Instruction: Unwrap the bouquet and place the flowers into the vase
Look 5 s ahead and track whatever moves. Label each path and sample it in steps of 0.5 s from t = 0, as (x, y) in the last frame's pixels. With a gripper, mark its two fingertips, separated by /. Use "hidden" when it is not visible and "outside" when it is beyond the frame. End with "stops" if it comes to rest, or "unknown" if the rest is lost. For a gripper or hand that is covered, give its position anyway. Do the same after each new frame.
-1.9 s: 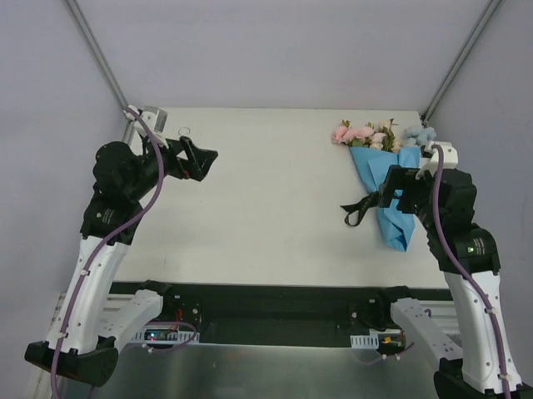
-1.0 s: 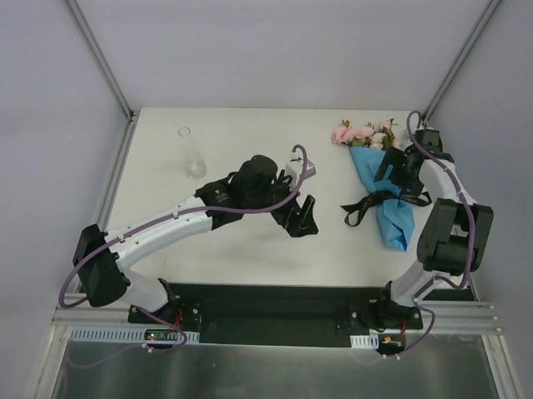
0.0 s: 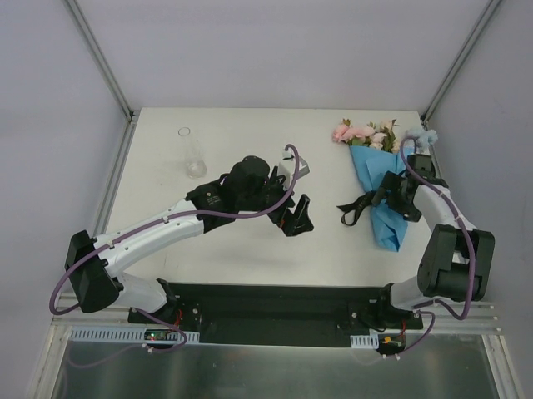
pink, cream and blue flowers: (383, 140) (384, 148) (384, 148) (378, 154) stops
blue wrapping paper: (384, 191) (349, 187) (348, 188) (354, 203) (356, 208) stops
black ribbon: (379, 204) (336, 195) (336, 195) (341, 210) stops
robot's left gripper: (296, 204)/(314, 226) (289, 199)/(309, 218) (301, 176)/(322, 182) (294, 183)/(305, 186) (306, 188)/(312, 190) (300, 206)/(305, 207) (299, 208)/(303, 208) (298, 203)/(305, 204) (316, 192)/(320, 193) (317, 202)/(320, 204) (321, 201)/(322, 202)
robot's right gripper: (376, 205)/(401, 216) (334, 203)/(361, 206) (333, 191)/(354, 197) (327, 221)/(349, 218) (330, 198)/(343, 198) (317, 198)/(328, 193) (316, 206)/(327, 198) (320, 188)/(341, 187) (345, 217)/(350, 218) (351, 218)/(360, 222) (350, 223)/(359, 227)

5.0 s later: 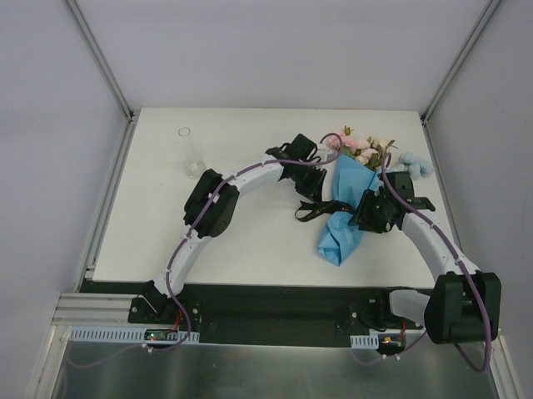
pink, cream and blue flowers: (376, 155) (376, 155) (373, 154) (367, 153) (360, 151) (358, 151) stops
blue wrapping paper: (356, 208) (356, 208) (349, 206) (338, 204) (327, 201) (321, 199) (318, 198) stops
black ribbon: (341, 214) (341, 213) (333, 208) (321, 199) (308, 190) (307, 181) (308, 172) (293, 178) (281, 184) (281, 187) (283, 190)
robot's left gripper: (321, 202)/(322, 203) (320, 204)/(322, 205) (319, 202)/(319, 202) (316, 174)/(316, 175) (318, 148)/(318, 148) (332, 120)/(332, 120) (325, 113)/(325, 113) (240, 127)/(241, 127) (220, 152)/(221, 152) (232, 157)/(233, 157) (237, 170)/(238, 170)
robot's right gripper: (350, 223)/(359, 227) (346, 220)/(358, 226) (347, 224)/(354, 227) (327, 221)/(332, 221) (323, 213)/(335, 213) (317, 196)/(338, 195) (310, 183)/(330, 181) (319, 202)/(334, 201) (316, 189)/(322, 190) (316, 197)/(316, 197) (325, 192)/(326, 192)

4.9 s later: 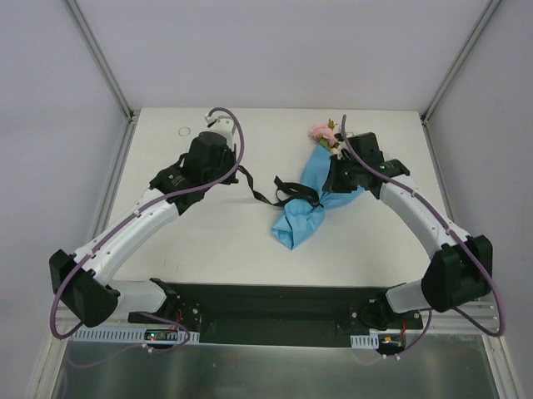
black ribbon: (283, 190) (284, 191) (285, 192) (286, 193) (286, 194) (285, 195) (285, 196) (284, 197) (281, 198) (278, 201) (268, 207)
robot's left gripper: (235, 167)/(236, 167) (241, 171)/(242, 171) (253, 176)/(253, 176) (256, 175)/(256, 175) (256, 176)/(256, 176) (249, 191)/(249, 191) (248, 204)/(249, 204) (245, 202)/(245, 202) (236, 196)/(237, 196) (233, 182)/(234, 183) (221, 179)/(240, 182)
robot's right gripper: (324, 189)/(324, 189) (319, 200)/(329, 201) (312, 196)/(323, 198) (307, 195)/(318, 198) (305, 193)/(313, 196) (304, 191)/(304, 191) (303, 188)/(318, 190) (304, 192)/(314, 193) (299, 187)/(300, 187) (276, 190)/(278, 190) (302, 187)/(315, 185)

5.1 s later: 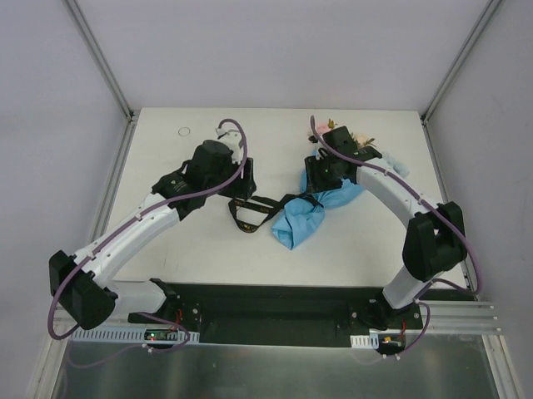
pink, cream and blue flowers: (356, 152) (356, 152) (356, 152) (363, 159) (381, 169) (361, 147) (349, 149) stops
blue wrapping paper: (317, 198) (317, 198) (317, 198) (319, 204) (325, 211) (322, 198) (318, 198) (318, 198) (317, 199) stops
black ribbon: (265, 209) (265, 209) (265, 209) (272, 209) (283, 206) (286, 199) (281, 205) stops
robot's left gripper: (238, 182)/(255, 186) (280, 194)/(292, 199) (289, 204)/(297, 205) (293, 215)/(293, 215) (290, 218)/(291, 218) (293, 216)/(294, 217) (290, 213)/(298, 215) (312, 203)/(313, 203) (309, 212)/(309, 212) (301, 216)/(303, 216) (297, 220)/(299, 220)
robot's right gripper: (308, 192)/(318, 190) (311, 200)/(319, 197) (314, 205)/(315, 205) (317, 202)/(317, 202) (316, 195)/(316, 195) (308, 168)/(310, 168) (317, 192)/(322, 192) (315, 201)/(322, 198) (317, 204)/(318, 204) (316, 202)/(316, 202) (318, 196)/(318, 196)

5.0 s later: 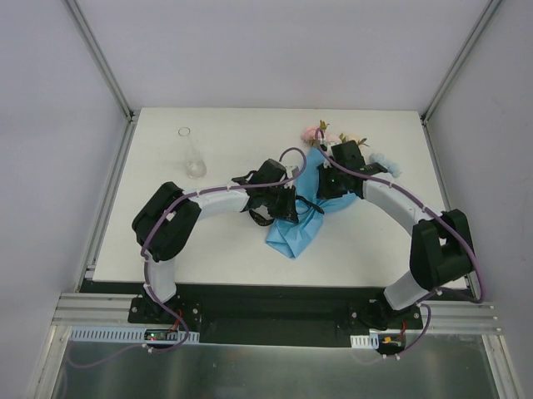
black ribbon: (281, 204) (281, 204) (281, 204) (283, 204) (297, 198) (350, 171) (411, 184) (392, 200) (369, 217) (346, 233) (320, 225)
robot's left gripper: (297, 220)/(299, 220) (297, 220)/(299, 220) (298, 220)/(299, 221) (298, 222)/(298, 222) (297, 222)/(298, 222) (299, 223)/(299, 223) (299, 222)/(299, 222) (303, 198)/(317, 203) (334, 172)/(342, 191) (350, 197)/(348, 215) (348, 193)/(351, 202)
robot's right gripper: (318, 196)/(318, 196) (314, 202)/(321, 200) (312, 208)/(318, 206) (317, 201)/(317, 201) (334, 185)/(334, 185) (402, 132)/(402, 132) (493, 121)/(493, 121) (376, 151)/(376, 151) (341, 171)/(341, 171) (344, 166)/(344, 166) (339, 168)/(339, 168)

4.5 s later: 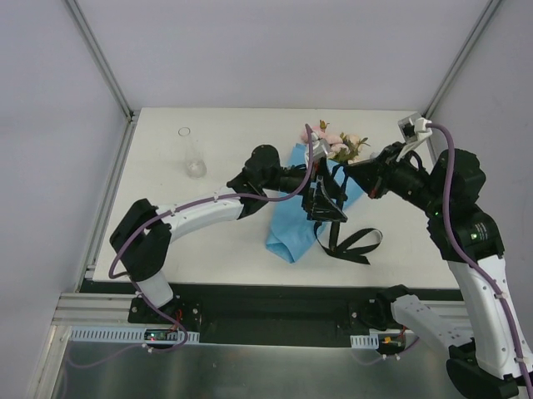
black ribbon: (345, 234) (318, 224) (291, 213) (212, 220) (168, 240) (157, 247) stops
robot's left gripper: (348, 198)/(347, 217) (348, 194)/(350, 200) (280, 156)/(281, 157) (125, 141)/(126, 141) (151, 187)/(152, 187) (126, 226)/(153, 204) (221, 191)/(242, 189) (276, 196)/(291, 202) (263, 189)/(283, 193) (317, 205)/(329, 211) (319, 227)/(328, 241)
robot's right gripper: (345, 166)/(345, 166) (338, 168)/(338, 168) (343, 166)/(370, 161) (341, 169)/(369, 165) (305, 192)/(331, 189) (301, 196)/(328, 192) (340, 210)/(357, 216) (344, 220)/(344, 220) (341, 196)/(343, 196) (367, 199)/(378, 203) (363, 181)/(379, 186)

